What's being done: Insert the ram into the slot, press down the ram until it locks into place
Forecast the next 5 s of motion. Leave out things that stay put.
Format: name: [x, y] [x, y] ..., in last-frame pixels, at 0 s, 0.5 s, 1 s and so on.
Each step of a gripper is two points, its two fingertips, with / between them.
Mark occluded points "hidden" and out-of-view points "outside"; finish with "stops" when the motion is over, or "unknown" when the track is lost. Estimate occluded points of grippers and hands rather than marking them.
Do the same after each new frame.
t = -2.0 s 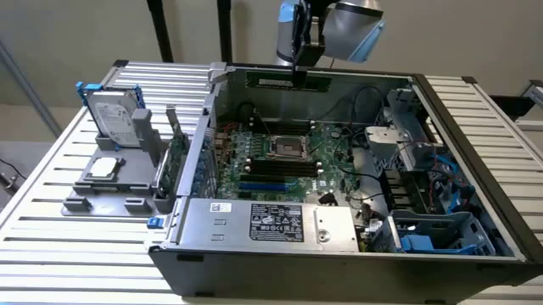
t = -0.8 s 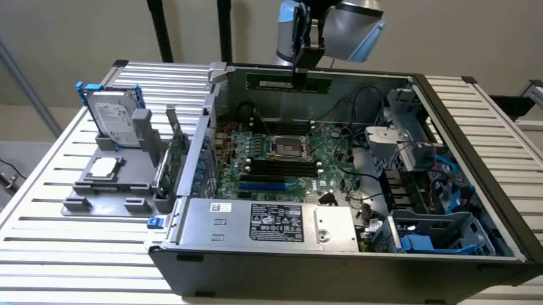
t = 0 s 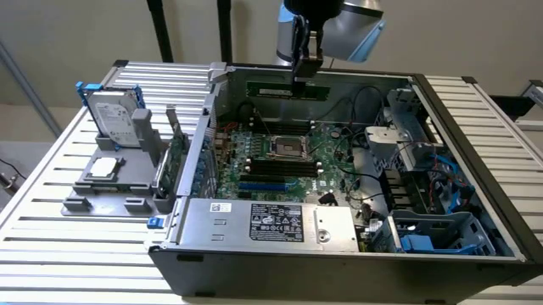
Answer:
green RAM stick: [288, 91] [290, 96] [292, 100] [292, 105] [292, 109] [291, 114] [291, 118] [289, 122] [288, 126] [288, 130] [287, 135]
gripper: [297, 87]/[298, 88] [299, 92]/[299, 93] [301, 97]/[301, 98] [301, 101]/[301, 102] [300, 106]/[300, 107] [299, 110]/[299, 111] [298, 115]/[298, 116] [297, 119]/[297, 120] [296, 123]/[296, 124] [294, 127]/[295, 128] [293, 131]/[293, 132]

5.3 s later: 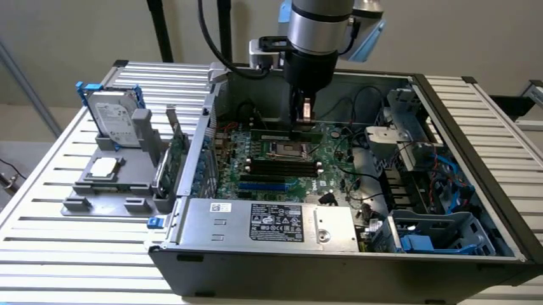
green RAM stick: [287, 137] [287, 142] [286, 147] [285, 152] [285, 156] [284, 158] [284, 161] stops
gripper: [293, 134]/[293, 135] [292, 138]/[292, 139] [292, 144]/[292, 145] [291, 148]/[291, 149] [290, 152]/[290, 153] [290, 155]/[290, 156] [290, 158]/[290, 159] stops

